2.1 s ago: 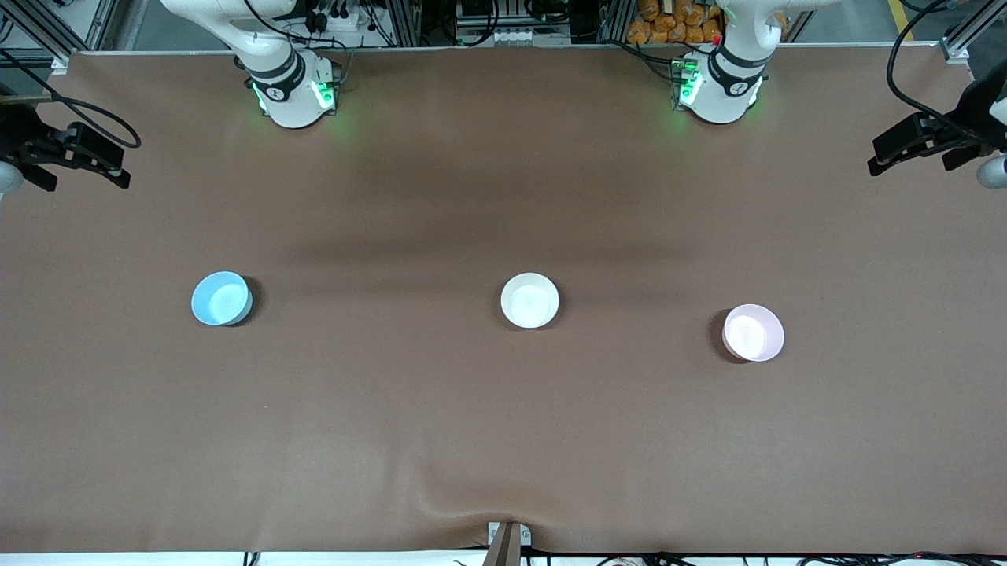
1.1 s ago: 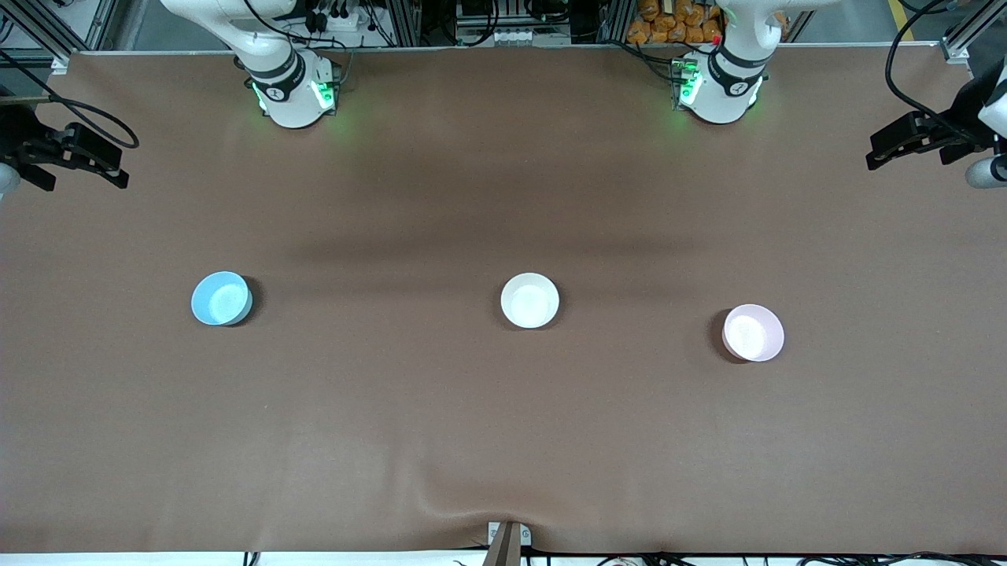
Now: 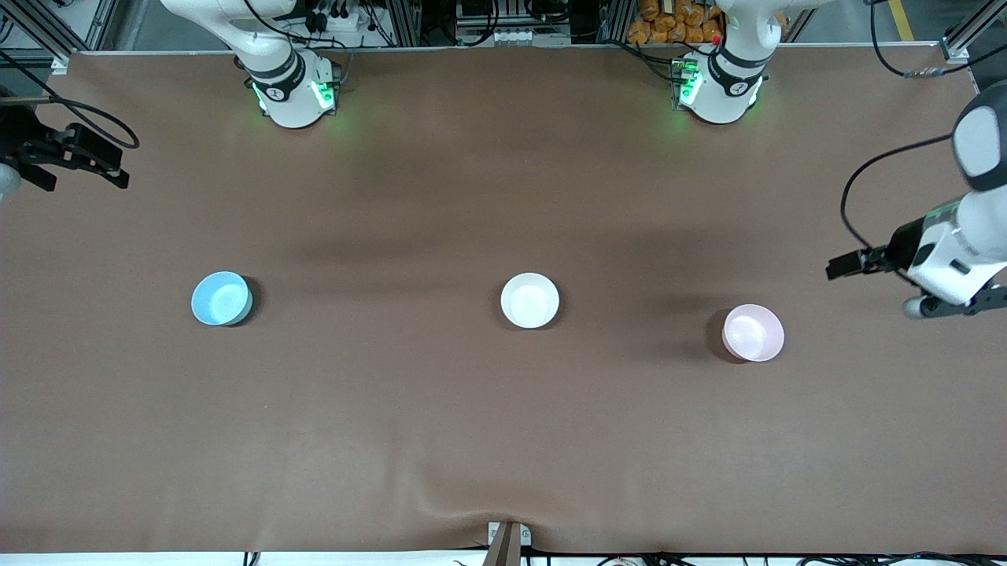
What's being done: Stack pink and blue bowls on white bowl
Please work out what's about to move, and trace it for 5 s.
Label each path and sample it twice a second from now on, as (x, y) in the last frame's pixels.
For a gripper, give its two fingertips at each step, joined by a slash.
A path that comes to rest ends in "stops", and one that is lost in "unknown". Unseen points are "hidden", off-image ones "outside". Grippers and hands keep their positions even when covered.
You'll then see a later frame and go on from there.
pink bowl: (752, 333) (752, 333) (752, 333) (752, 333) (751, 335) (739, 335) (704, 330) (658, 322) (590, 301) (550, 286) (537, 286)
robot's left gripper: (830, 275)/(881, 267) (796, 314)/(840, 307) (781, 328)/(822, 321) (774, 329)/(808, 322) (778, 331)/(782, 330) (763, 337)/(764, 337) (737, 328)/(738, 328) (689, 324)/(690, 325) (614, 300)/(615, 300) (574, 282)/(575, 282) (560, 284)/(561, 284)

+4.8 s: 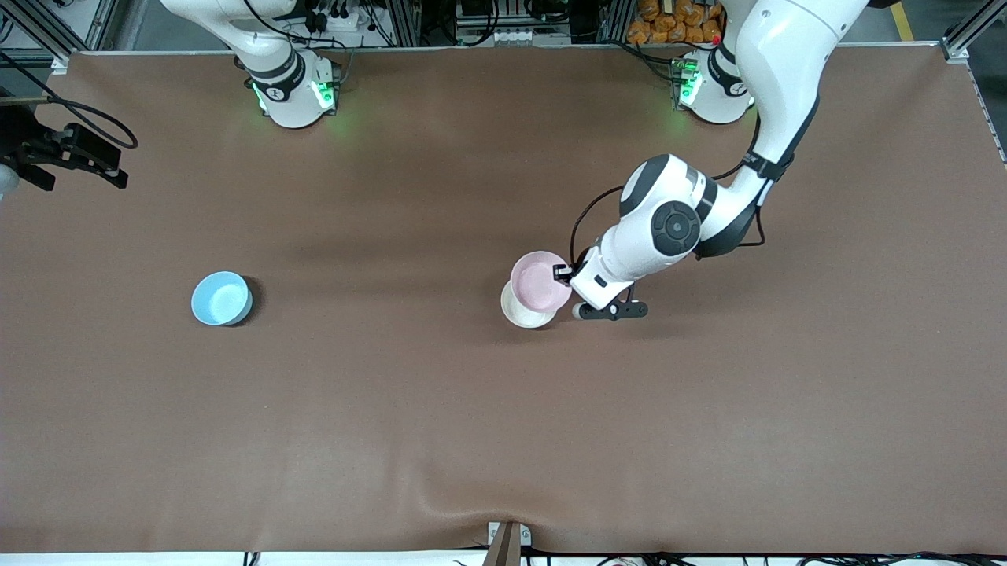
pink bowl: (541, 281) (532, 291) stops
robot's left gripper: (566, 281)/(568, 281) (557, 291)/(559, 291) (555, 297)/(556, 297) (552, 297)/(559, 297) (562, 308)/(600, 304) (709, 290)/(760, 279) (824, 243)/(884, 231) (866, 229)/(932, 223) (866, 227)/(933, 222) (864, 223)/(931, 218) (857, 204)/(925, 199)
robot's right gripper: (55, 184)/(122, 182) (55, 184)/(122, 182) (55, 184)/(122, 182) (54, 184)/(121, 182) (69, 200)/(133, 198) (72, 235)/(128, 238) (83, 267)/(131, 272) (157, 288)/(193, 290) (184, 287)/(202, 289) (189, 287)/(200, 289) (195, 287)/(201, 288)

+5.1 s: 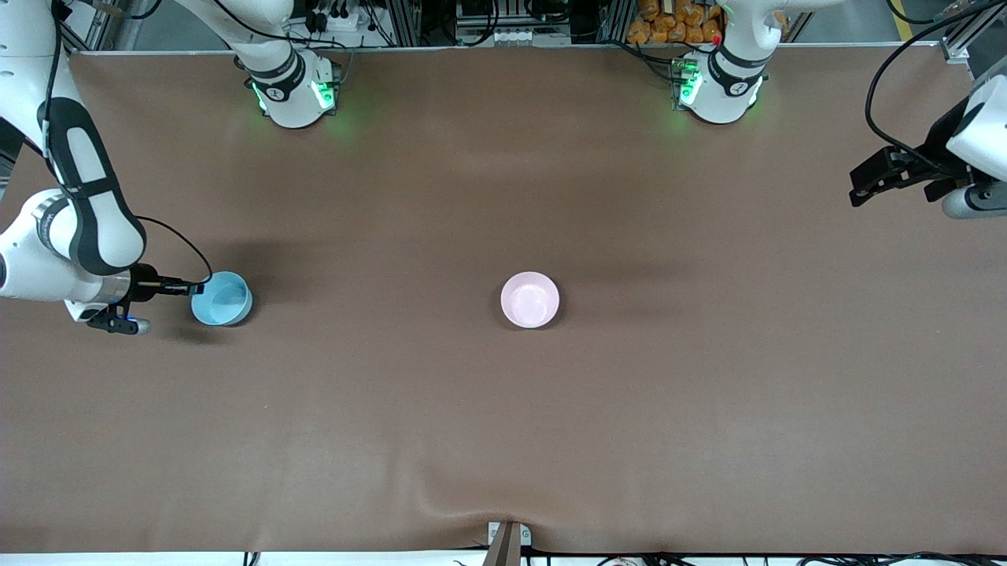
blue bowl: (222, 299) (238, 286) (319, 273) (399, 278) (480, 288) (530, 296) stops
robot's right gripper: (196, 288)/(201, 288) (209, 279)/(209, 279) (271, 264)/(272, 265) (407, 254)/(407, 255) (489, 265)/(490, 265) (516, 274)/(517, 275) (514, 277)/(515, 279) (503, 271)/(518, 289) (444, 273)/(476, 308) (292, 304)/(334, 326) (122, 282)/(181, 278)

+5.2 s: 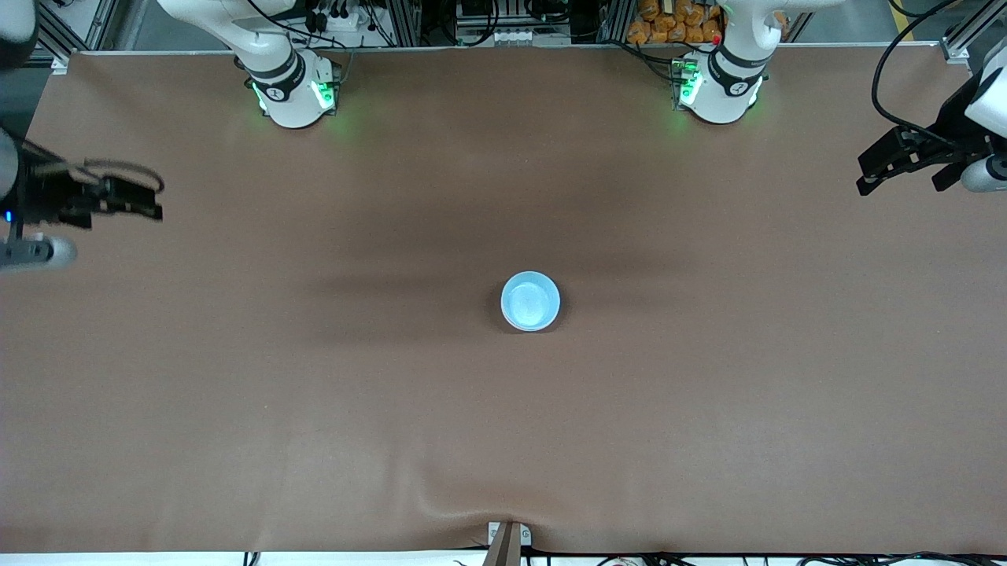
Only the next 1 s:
robot's right gripper: (92, 219)/(158, 210) (119, 196)/(188, 199) (74, 197)/(142, 192)

